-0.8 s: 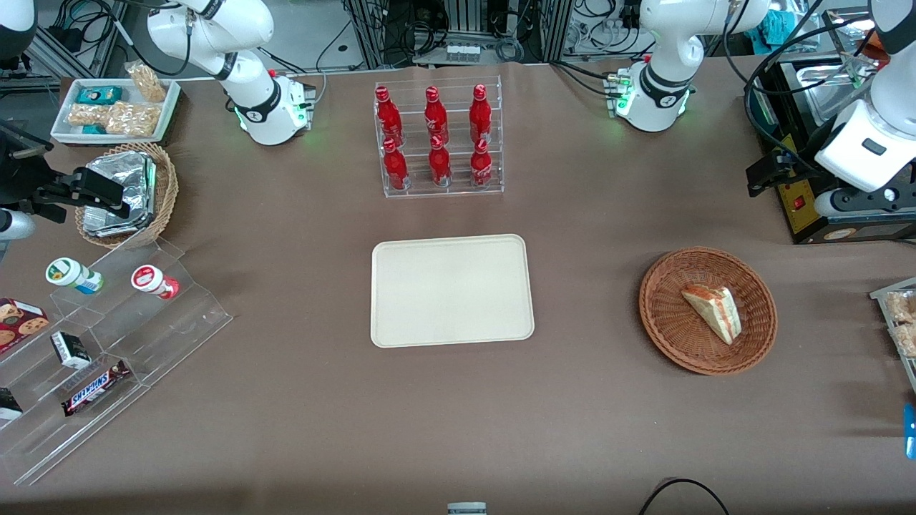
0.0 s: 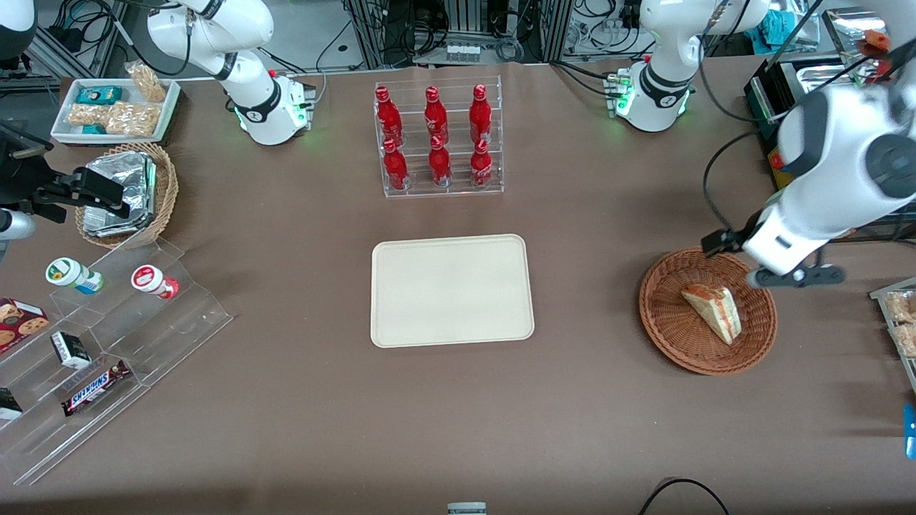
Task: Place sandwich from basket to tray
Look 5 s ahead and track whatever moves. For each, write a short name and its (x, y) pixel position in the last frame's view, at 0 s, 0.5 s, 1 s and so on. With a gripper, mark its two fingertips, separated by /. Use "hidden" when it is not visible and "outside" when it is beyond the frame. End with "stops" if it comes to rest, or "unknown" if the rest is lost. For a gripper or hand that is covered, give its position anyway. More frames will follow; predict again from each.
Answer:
triangular sandwich: (714, 310) (714, 310) (714, 310) (714, 310) (703, 299) (610, 295) (516, 290) (464, 292) (453, 295) stops
gripper: (710, 253)/(758, 250) (702, 278)/(739, 264) (706, 307)/(732, 282) (701, 311)/(717, 295) (705, 291)/(711, 287) (608, 274)/(615, 272) (504, 269)/(510, 268) (453, 270)/(459, 270) (450, 279)/(456, 278) (436, 282)/(462, 277) (466, 277)/(506, 264)

